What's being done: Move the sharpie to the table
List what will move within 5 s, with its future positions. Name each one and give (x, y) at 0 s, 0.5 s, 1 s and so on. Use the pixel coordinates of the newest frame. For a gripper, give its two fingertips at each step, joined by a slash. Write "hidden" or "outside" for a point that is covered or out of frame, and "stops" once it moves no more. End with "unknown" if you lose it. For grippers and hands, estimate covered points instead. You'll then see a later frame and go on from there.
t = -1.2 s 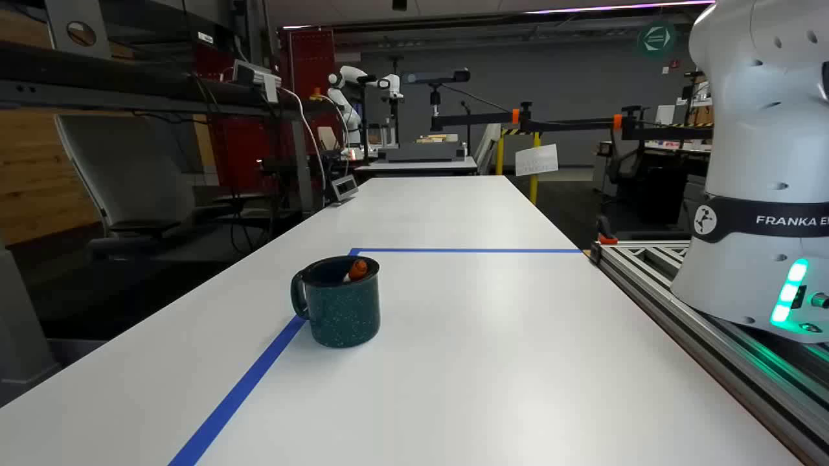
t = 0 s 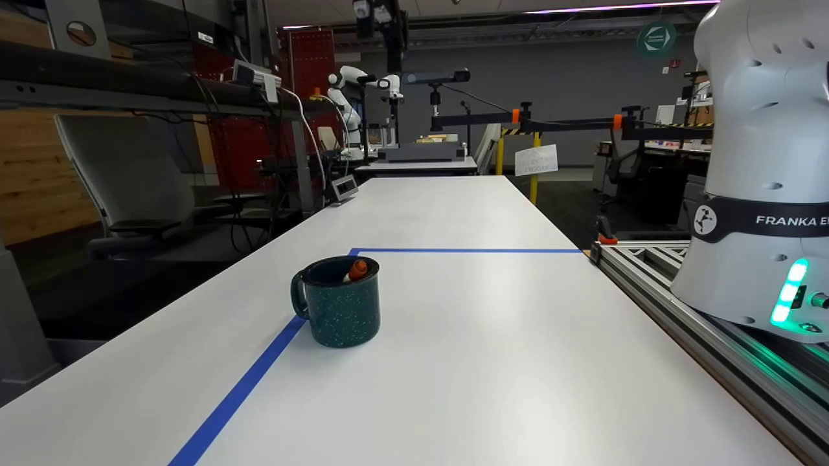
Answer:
gripper: (395, 75)/(368, 45) (396, 111)/(352, 93) (406, 138)/(357, 130) (415, 167)/(369, 168) (402, 186)/(352, 182) (383, 212)/(335, 212) (370, 230)/(325, 234) (370, 230)/(325, 234) (371, 230)/(326, 233) (366, 245)/(325, 251) (349, 267)/(327, 271)

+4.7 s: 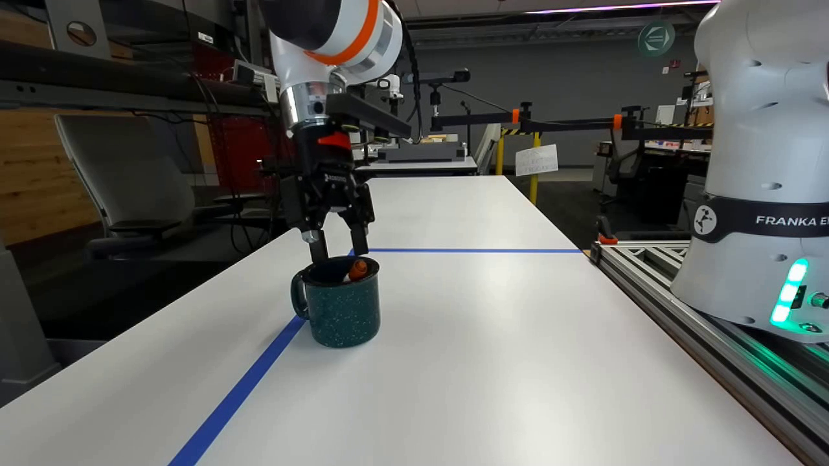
brown-capped marker: (341, 295) (341, 295) (341, 295) (340, 289) (345, 265) (350, 198) (380, 219) (387, 237) (395, 256) (402, 272) (407, 261)
gripper: (362, 254)/(325, 260) (344, 270)/(330, 274) (352, 282)/(336, 287) (349, 289)/(341, 292) (354, 266)/(346, 268) (358, 196)/(350, 195) (385, 220)/(379, 220) (406, 270)/(403, 272) (397, 277)/(395, 280) (407, 256)/(403, 267) (415, 220)/(408, 228)

